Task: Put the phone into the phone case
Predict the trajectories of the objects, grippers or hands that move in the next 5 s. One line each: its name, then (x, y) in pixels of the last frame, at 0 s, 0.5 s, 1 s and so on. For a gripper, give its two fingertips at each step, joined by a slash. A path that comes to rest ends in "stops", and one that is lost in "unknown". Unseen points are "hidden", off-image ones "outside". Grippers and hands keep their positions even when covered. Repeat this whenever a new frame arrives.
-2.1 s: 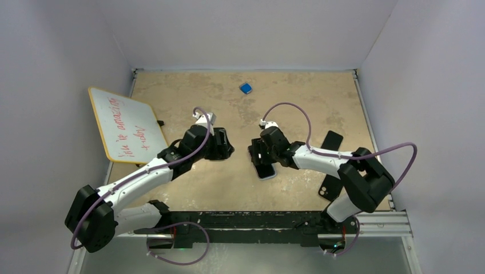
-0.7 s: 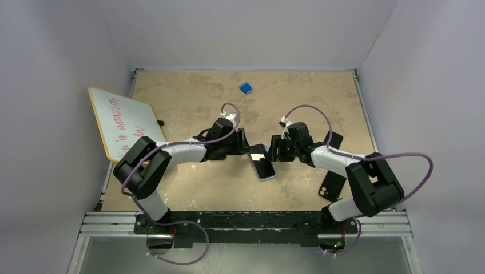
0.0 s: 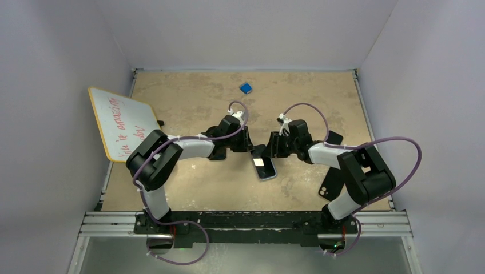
phone in light blue case: (262, 162) (263, 162) (263, 162) (262, 163) (258, 165) (258, 166) (256, 165) (256, 164) (256, 157) (255, 148) (253, 145)
robot's left gripper: (251, 148)/(254, 148) (251, 150)/(257, 150) (256, 163)/(260, 163) (257, 167)/(258, 167) (254, 166)/(257, 166) (247, 162)/(251, 161) (246, 162)/(247, 162) (246, 162)/(247, 162) (231, 140)/(240, 139) (236, 132)/(240, 135) (240, 135)/(240, 136)
robot's right gripper: (262, 154)/(267, 154) (263, 155)/(271, 155) (266, 163)/(275, 164) (263, 167)/(270, 168) (259, 168)/(266, 171) (261, 166)/(269, 170) (256, 160)/(262, 164) (255, 162)/(257, 163) (257, 156)/(257, 156) (255, 144)/(255, 144) (255, 144)/(255, 144)

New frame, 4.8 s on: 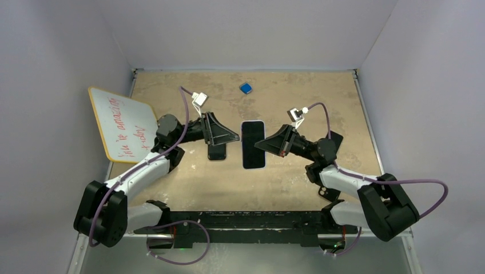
phone in light blue case: (253, 145) (254, 146) (254, 146) (254, 141) (253, 135) (254, 135) (255, 146) (256, 155) stops
robot's left gripper: (239, 135)/(239, 137) (245, 136)/(245, 136) (247, 135)/(247, 135) (246, 137)/(246, 138) (243, 142)/(245, 145) (247, 147)/(247, 147) (241, 142)/(246, 146) (244, 135)/(246, 138) (243, 138)/(244, 138) (244, 139)/(245, 140) (244, 141)/(245, 143)
robot's right gripper: (255, 144)/(254, 143) (255, 145)/(255, 145) (255, 146)/(255, 145) (254, 140)/(254, 140) (255, 127)/(255, 127) (255, 126)/(255, 126) (254, 137)/(254, 137) (255, 147)/(255, 147) (254, 148)/(254, 145) (254, 140)/(254, 140) (255, 141)/(255, 141)

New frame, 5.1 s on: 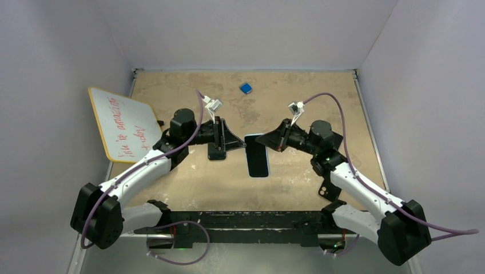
phone in light blue case: (257, 156) (251, 153) (241, 143) stops
robot's left gripper: (242, 141)/(246, 144) (221, 134)/(235, 142) (209, 136)/(226, 144) (205, 135)/(223, 144) stops
robot's right gripper: (257, 138)/(257, 138) (250, 137)/(251, 137) (241, 128)/(241, 128) (242, 129)/(242, 130) (243, 128)/(247, 130) (246, 128)/(246, 128) (244, 125)/(244, 125) (244, 125)/(247, 125) (249, 130)/(255, 131) (270, 124)/(283, 130) (306, 135)/(322, 149)

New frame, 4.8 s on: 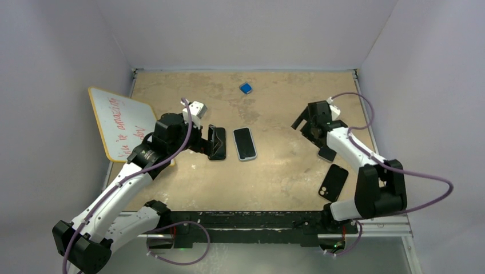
black phone case: (333, 182) (333, 182) (333, 183) (333, 184) (330, 183) (321, 180) (297, 179) (280, 175) (275, 173) stops
robot's right gripper: (295, 128)/(312, 140) (314, 146)/(331, 159) (325, 161)/(332, 168) (326, 168)/(330, 173) (328, 172)/(328, 172) (317, 169)/(317, 169) (284, 170)/(284, 170) (266, 160)/(271, 162) (287, 141)/(306, 150) (317, 141)/(335, 151) (324, 141)/(341, 153)

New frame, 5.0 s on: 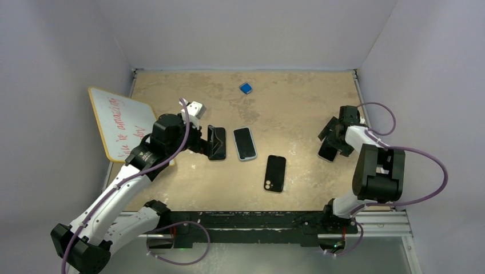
black phone: (330, 146) (330, 146) (317, 146) (309, 150) (301, 156) (290, 161) (277, 167) (273, 172) (275, 173) stops
robot's right gripper: (323, 140)/(340, 152) (325, 141)/(340, 150) (314, 141)/(328, 147) (300, 147)/(314, 152) (293, 155)/(308, 159) (286, 158)/(301, 162) (269, 163)/(283, 167) (265, 167)/(279, 172) (268, 167)/(282, 173) (269, 168)/(283, 173) (272, 168)/(287, 173)

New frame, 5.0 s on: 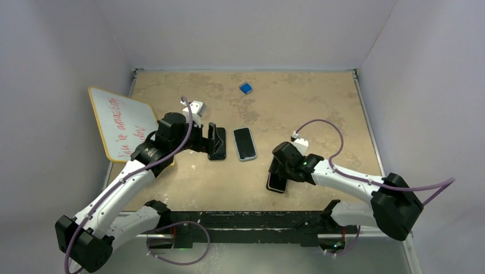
black phone case: (278, 174) (278, 175) (278, 175) (278, 175) (270, 174) stops
black phone: (278, 174) (278, 175) (278, 175) (278, 175) (270, 174) stops
robot's left gripper: (203, 136)/(222, 142) (203, 136)/(223, 142) (220, 145)/(234, 150) (235, 154)/(246, 156) (241, 158)/(248, 159) (250, 167)/(256, 167) (258, 167)/(260, 167) (259, 166)/(260, 166) (259, 166)/(261, 166) (257, 168)/(262, 169) (259, 172)/(260, 172)
robot's right gripper: (272, 168)/(287, 173) (269, 167)/(287, 173) (273, 160)/(290, 166) (275, 165)/(291, 171) (264, 164)/(275, 166) (264, 169)/(274, 170) (266, 170)/(273, 170) (268, 170)/(274, 170) (266, 168)/(273, 170) (268, 167)/(279, 169) (267, 175)/(277, 178)

